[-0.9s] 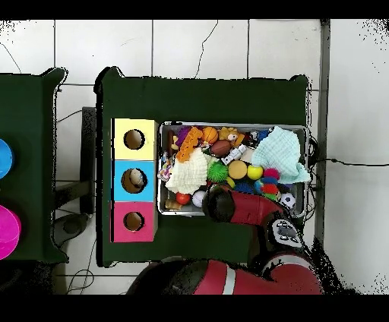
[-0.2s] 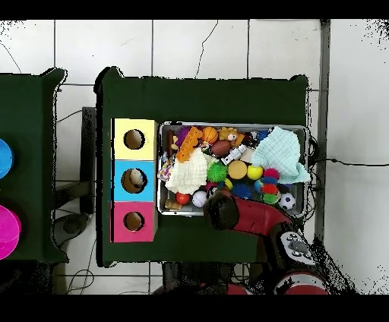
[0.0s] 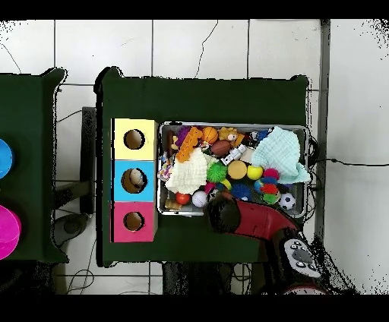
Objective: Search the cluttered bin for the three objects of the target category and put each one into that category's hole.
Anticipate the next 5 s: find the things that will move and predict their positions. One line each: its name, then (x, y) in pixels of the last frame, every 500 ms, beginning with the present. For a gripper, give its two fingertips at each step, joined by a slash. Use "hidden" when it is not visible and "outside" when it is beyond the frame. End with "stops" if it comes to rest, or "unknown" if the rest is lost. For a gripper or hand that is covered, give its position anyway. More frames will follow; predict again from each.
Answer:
cream knitted cloth: (189, 173) (189, 173) (189, 173) (189, 173) (189, 172) (191, 171) (192, 170) (192, 169) (197, 167) (207, 165) (212, 164)
green spiky ball: (217, 172) (217, 172) (217, 172) (217, 172) (217, 172) (218, 172) (219, 173) (219, 173) (219, 174) (228, 176) (232, 176)
multicolored patterned toy: (166, 171) (166, 171) (166, 171) (166, 171) (166, 171) (166, 170) (167, 166) (168, 161) (171, 163) hidden hidden
gripper: (222, 192)/(232, 196) (223, 189)/(234, 194) (216, 176)/(227, 182) (202, 173)/(212, 178) (183, 173)/(194, 177) (177, 166)/(187, 170) (179, 163)/(189, 167) (187, 162)/(188, 162) (193, 162)/(194, 162) (215, 164)/(216, 164) (222, 163)/(223, 163)

